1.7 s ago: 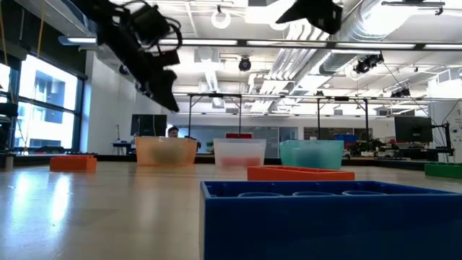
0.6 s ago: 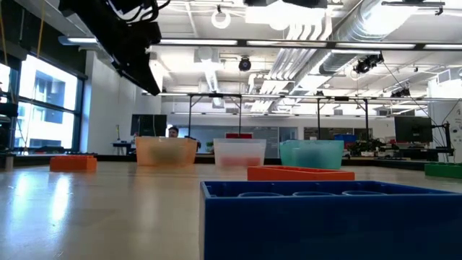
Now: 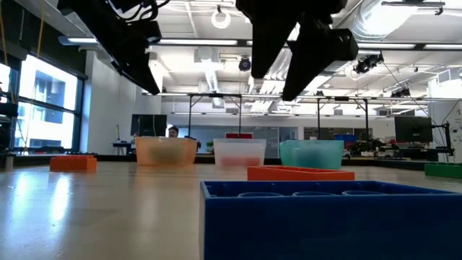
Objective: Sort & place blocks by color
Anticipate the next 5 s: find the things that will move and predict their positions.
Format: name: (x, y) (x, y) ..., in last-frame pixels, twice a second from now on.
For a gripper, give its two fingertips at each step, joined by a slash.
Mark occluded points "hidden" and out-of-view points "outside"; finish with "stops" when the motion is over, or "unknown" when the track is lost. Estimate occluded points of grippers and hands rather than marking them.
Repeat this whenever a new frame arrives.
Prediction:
orange toy brick: (301, 175) (301, 175) (303, 175) (307, 174) (290, 140) (229, 90) (230, 97) (238, 110) (240, 128) (238, 148) (237, 157)
robot's left gripper: (156, 92)/(158, 92) (155, 92)/(158, 92) (155, 92)/(158, 92) (155, 92)/(158, 92) (156, 92)/(158, 92) (156, 92)/(158, 92) (154, 94)/(156, 92) (149, 93)/(150, 90) (143, 93)/(142, 89) (144, 93)/(142, 90) (127, 102)/(125, 103)
robot's right gripper: (262, 79)/(288, 99) (272, 123)/(303, 139) (266, 172)/(301, 181) (295, 210)/(310, 210) (263, 143)/(274, 148) (220, 92)/(227, 96) (224, 100)/(228, 100) (230, 112)/(235, 112) (234, 135)/(239, 135) (239, 136)/(248, 135) (227, 88)/(235, 88)

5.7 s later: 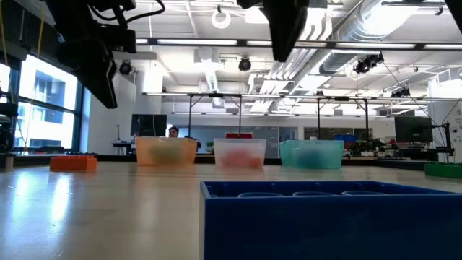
green toy brick: hidden hidden hidden hidden hidden hidden hidden hidden (428, 95) (333, 42) (271, 9)
robot's left gripper: (115, 107)/(113, 108) (115, 107)/(112, 108) (116, 107)/(113, 108) (117, 107)/(115, 107) (117, 107)/(115, 107) (117, 107)/(115, 107) (117, 107)/(115, 107) (122, 105)/(121, 105) (145, 93)/(144, 85) (160, 80)/(158, 69) (177, 46)/(171, 29)
robot's right gripper: (278, 62)/(283, 63) (343, 87)/(345, 81) (417, 98)/(429, 94) outside outside outside outside outside (453, 103)/outside (326, 42)/(332, 57) (265, 10)/(270, 24)

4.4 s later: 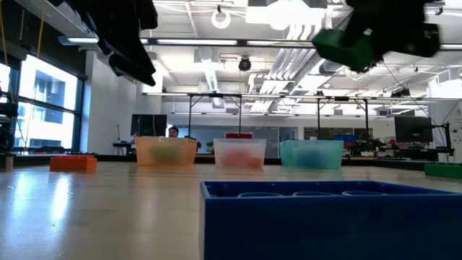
green toy brick: (345, 49) (284, 16) (235, 3) (200, 4) (188, 5) (188, 8) (189, 8) (191, 3) (185, 4) (182, 9) (173, 45)
robot's left gripper: (156, 85)/(155, 75) (176, 52)/(171, 37) (176, 35)/(167, 15) (180, 10)/outside outside outside (194, 5)/outside (193, 3)/outside outside outside (183, 23)/(181, 15)
robot's right gripper: (346, 52)/(353, 66) (277, 18)/(281, 32) outside outside/(190, 6) outside/(183, 10) outside/(181, 6) (180, 2)/(186, 14) outside/(185, 3) outside/(180, 2) outside/(179, 0) outside/(195, 19)

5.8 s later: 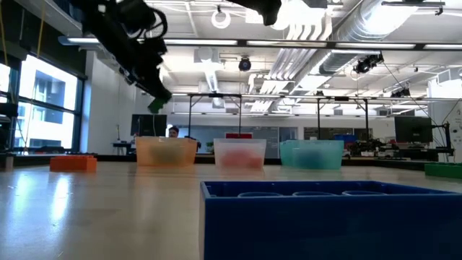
green toy brick: (158, 103) (160, 122) (163, 140) (165, 158) stops
blue toy brick: (334, 225) (334, 225) (334, 225) (334, 225) (334, 225) (334, 225) (334, 225) (334, 225) (310, 219) (276, 145) (263, 99)
robot's left gripper: (164, 97)/(166, 98) (160, 125)/(164, 126) (165, 115)/(171, 116) (165, 91)/(169, 88) (169, 74)/(171, 67) stops
robot's right gripper: outside outside outside outside outside outside outside/(265, 9) (422, 201)/(281, 183) outside/(305, 250) (297, 158)/(281, 155) (258, 103)/(256, 99)

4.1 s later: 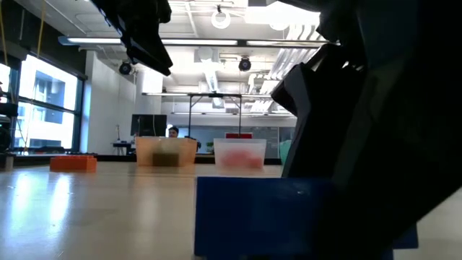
blue toy brick: (305, 218) (269, 127) (263, 96) (280, 103) (300, 119) (298, 132) (306, 155) stops
robot's left gripper: (169, 74)/(171, 67) (169, 73)/(171, 67) (169, 74)/(170, 69) (155, 83)/(154, 82) (135, 92)/(130, 93) (123, 96)/(120, 97) (110, 99)/(101, 100) (103, 118)/(92, 119) (97, 128)/(87, 129) (81, 150)/(67, 154) (83, 164)/(70, 168)
robot's right gripper: outside/(310, 252) (282, 143)/(271, 140) (259, 98)/(258, 95) (281, 106)/(285, 102) (298, 122)/(303, 121) (298, 134)/(303, 133) (293, 134)/(304, 133) (289, 104)/(298, 103) (283, 88)/(293, 89) stops

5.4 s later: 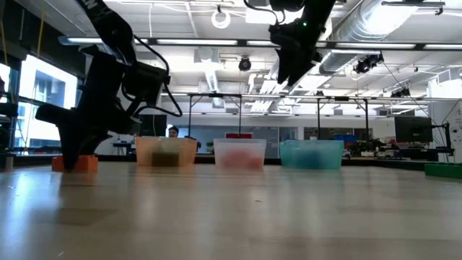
orange toy brick: (75, 164) (150, 126) (213, 82) (229, 82) (230, 115) (233, 140) (235, 153) stops
robot's left gripper: (80, 167)/(73, 169) (135, 146)/(131, 147) (218, 80)/(219, 80) (229, 79)/(231, 79) (229, 116)/(232, 117) (234, 118)/(239, 118) (224, 111)/(230, 113) (211, 79)/(213, 78) (205, 70)/(204, 70) stops
robot's right gripper: (279, 84)/(288, 86) (276, 81)/(284, 83) (264, 74)/(273, 77) (273, 67)/(283, 71) (279, 54)/(290, 62) (282, 49)/(292, 59) (310, 59)/(322, 64) (361, 70)/(375, 67) (430, 124)/(442, 110) (440, 149)/(459, 138) (430, 152)/(447, 142)

